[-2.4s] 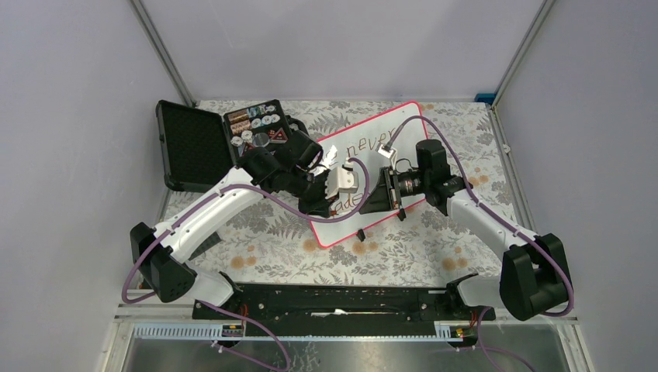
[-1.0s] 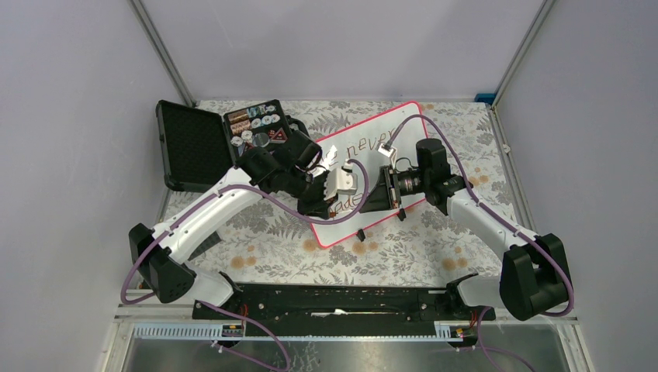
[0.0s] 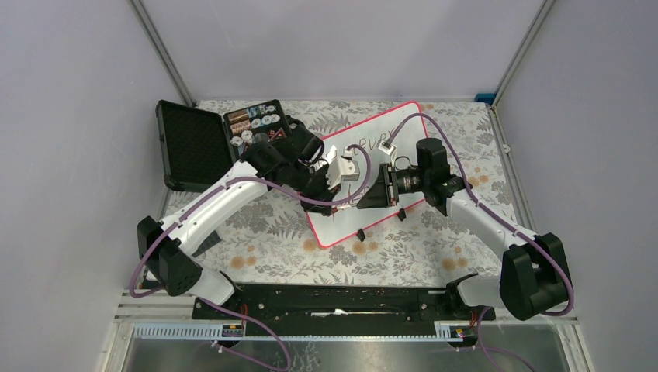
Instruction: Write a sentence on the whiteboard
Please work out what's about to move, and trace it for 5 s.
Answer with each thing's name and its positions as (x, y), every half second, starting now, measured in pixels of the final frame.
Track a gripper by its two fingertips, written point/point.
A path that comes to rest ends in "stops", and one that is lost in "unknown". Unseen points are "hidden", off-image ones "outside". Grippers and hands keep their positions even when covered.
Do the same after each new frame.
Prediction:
white marker pen: (359, 206) (358, 203) (355, 206) (352, 201) (351, 198) (353, 185) (355, 178) (355, 180) (353, 182) stops
red-brown marker cap: (332, 209) (335, 206) (335, 208) (333, 204) (332, 199) (335, 185) (337, 177) (337, 179) stops
robot's left gripper: (331, 211)/(331, 213) (335, 205)/(335, 207) (336, 209)/(336, 210) (333, 201)/(334, 204) (351, 173)/(354, 190) (315, 153)/(322, 167) (321, 170)/(324, 176) (328, 171)/(329, 175) (333, 177)/(334, 180) stops
robot's right gripper: (356, 205)/(357, 205) (355, 203)/(355, 202) (350, 207)/(351, 206) (348, 202)/(348, 202) (345, 205)/(345, 205) (355, 179)/(355, 179) (358, 176)/(357, 176) (356, 178)/(355, 178) (353, 181)/(352, 181) stops

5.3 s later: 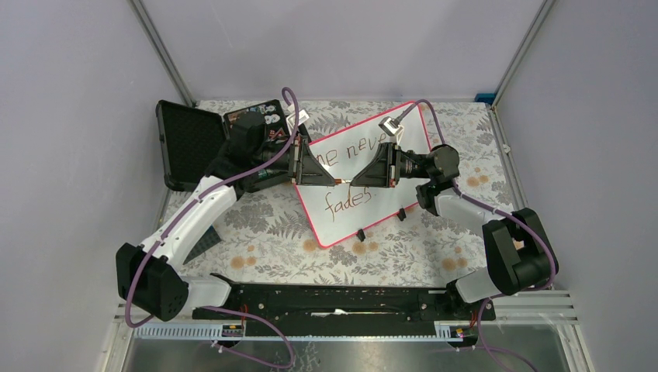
white marker pen: (350, 183) (348, 184) (347, 187) (346, 192) (345, 203) (342, 206) (317, 202) (273, 204) (252, 217) stops
red-brown marker cap: (333, 182) (332, 183) (331, 186) (327, 193) (326, 204) (324, 209) (300, 209) (259, 218) (238, 231) (241, 234) (243, 235)
robot's left gripper: (335, 180)/(336, 182) (336, 181)/(336, 182) (336, 185)/(337, 186) (331, 179)/(335, 186) (334, 194)/(338, 215) (339, 208)/(340, 212) (328, 215)/(329, 216) (260, 207)/(261, 208) (247, 226)/(248, 227) (245, 227)/(250, 229) (237, 216)/(260, 226)
robot's right gripper: (351, 181)/(350, 181) (349, 183)/(349, 183) (348, 186)/(347, 186) (344, 192)/(344, 192) (345, 206)/(345, 206) (344, 209)/(344, 209) (361, 188)/(362, 187) (375, 178)/(377, 177) (375, 176)/(384, 173) (377, 180)/(387, 176) (379, 175)/(391, 169)

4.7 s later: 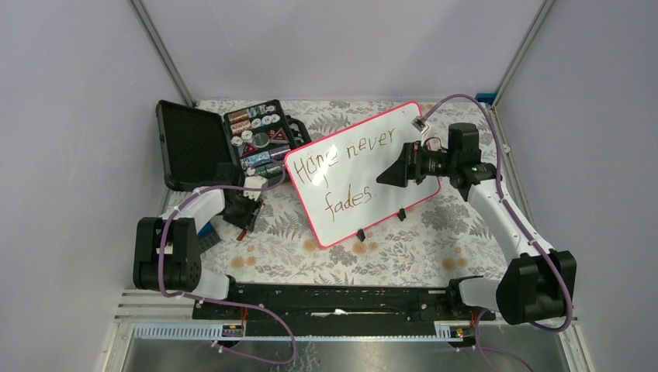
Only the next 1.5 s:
robot's left gripper: (243, 225)/(252, 230) (237, 198)/(260, 209) (228, 134)/(255, 140) unknown
robot's right gripper: (377, 179)/(388, 174) (382, 169)/(396, 161) (428, 131)/(449, 126) unknown

